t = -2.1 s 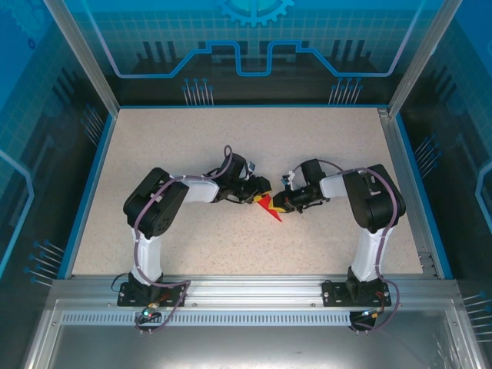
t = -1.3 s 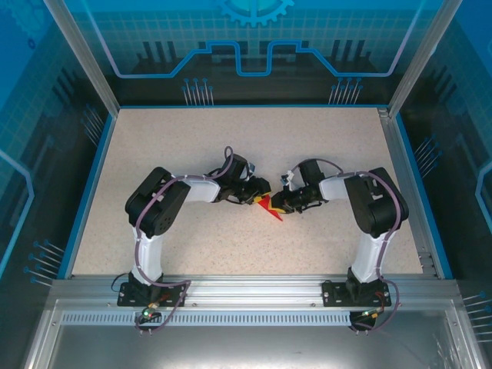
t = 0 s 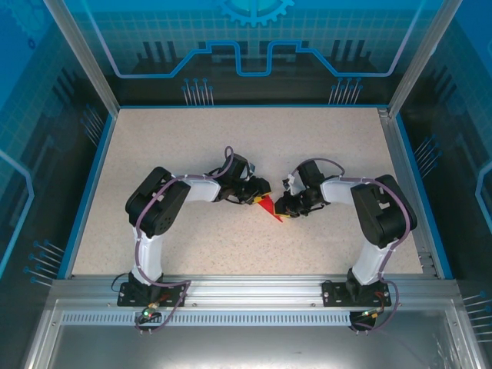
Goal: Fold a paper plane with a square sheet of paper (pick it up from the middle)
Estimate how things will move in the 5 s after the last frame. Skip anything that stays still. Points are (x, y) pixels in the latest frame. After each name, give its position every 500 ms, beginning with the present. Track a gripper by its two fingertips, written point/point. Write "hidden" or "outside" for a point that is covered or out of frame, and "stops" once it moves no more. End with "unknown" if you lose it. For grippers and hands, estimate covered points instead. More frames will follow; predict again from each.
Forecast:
robot's right gripper: (275, 214)/(277, 214) (276, 214)/(277, 215) (278, 216)/(280, 217) (278, 216)/(280, 217) (279, 218)/(281, 218) (279, 218)/(282, 218) (281, 219)/(283, 219) (281, 219)/(284, 219) (275, 209)/(275, 209) (267, 211)/(267, 211) (271, 214)/(271, 214)

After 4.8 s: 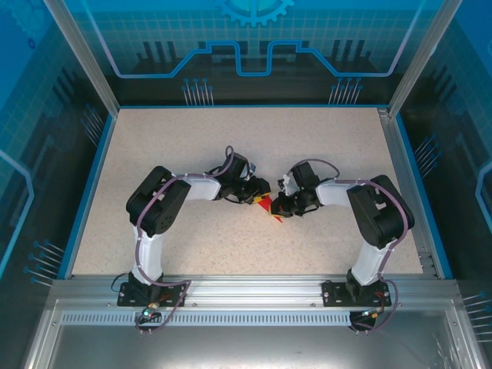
robot's right gripper: (271, 214)/(271, 214) (276, 219)/(276, 219) (279, 221)/(279, 221) (276, 215)/(276, 215) stops

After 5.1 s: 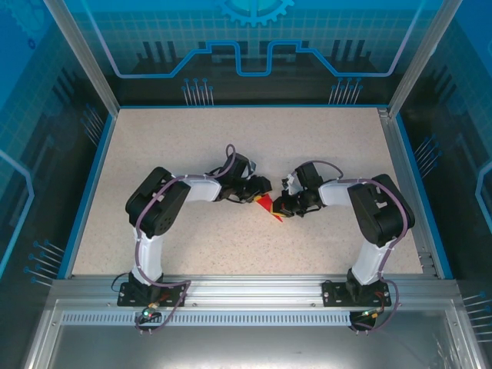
robot's left gripper: (262, 195)/(270, 190) (253, 189)/(260, 184) (245, 184)/(252, 179) (237, 179)/(245, 175) (233, 165)/(241, 161) (260, 192)/(268, 188) stops

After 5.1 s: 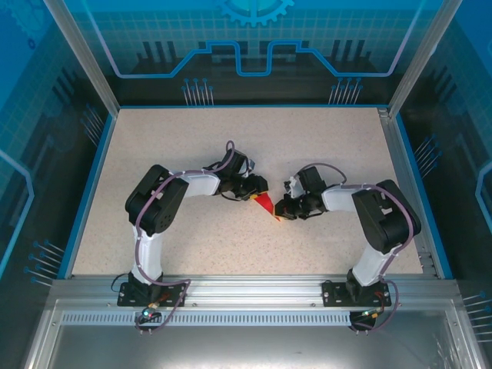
robot's left gripper: (259, 195)/(267, 191) (259, 195)/(267, 191) (259, 195)/(267, 191) (248, 186)/(255, 181) (233, 176)/(241, 171) (233, 180)/(243, 175) (247, 193)/(259, 187) (245, 195)/(258, 189) (247, 198)/(260, 194) (245, 199)/(254, 196) (241, 201)/(247, 200)
robot's right gripper: (274, 215)/(275, 215) (277, 218)/(277, 218) (267, 211)/(267, 211) (268, 212)/(268, 212) (267, 211)/(267, 211) (267, 211)/(267, 211) (264, 213)/(264, 213) (269, 207)/(272, 208) (280, 209)/(285, 210) (274, 208)/(280, 210) (266, 204)/(273, 206)

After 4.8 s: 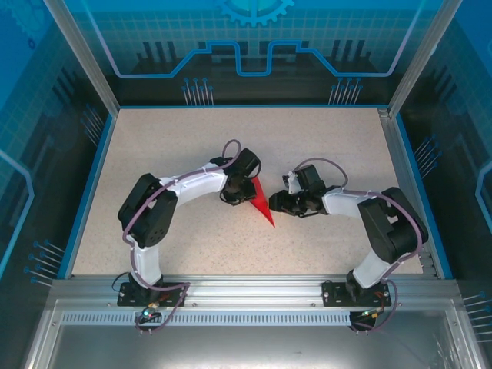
red folded paper plane: (254, 197) (254, 198) (254, 198) (252, 198) (251, 198) (251, 198) (259, 187) (266, 179) stops
robot's left gripper: (242, 201)/(249, 199) (240, 203)/(245, 201) (240, 204)/(245, 202) (239, 205)/(242, 204) (238, 206)/(241, 205) (236, 204)/(243, 202) (220, 193)/(229, 189) (212, 197)/(221, 193) stops
robot's right gripper: (269, 206)/(276, 208) (263, 202)/(271, 204) (257, 204)/(265, 204) (258, 208)/(264, 208) (257, 209)/(262, 208) (260, 208)/(260, 208) (270, 181)/(270, 181) (271, 186)/(271, 186) (270, 189)/(276, 189) stops

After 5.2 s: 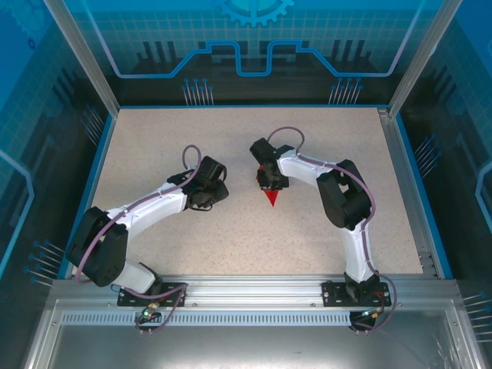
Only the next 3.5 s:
robot's left gripper: (212, 197)/(221, 192) (212, 197)/(221, 192) (212, 197)/(221, 193) (206, 193)/(216, 188) (160, 180)/(187, 169) (142, 173)/(170, 166) (155, 178)/(181, 175) (154, 176)/(180, 173)
robot's right gripper: (269, 187)/(273, 187) (270, 187)/(271, 187) (267, 187)/(275, 187) (266, 169)/(282, 169) (331, 153)/(358, 156) (325, 175)/(348, 174) (316, 179)/(340, 175) (318, 174)/(344, 171)

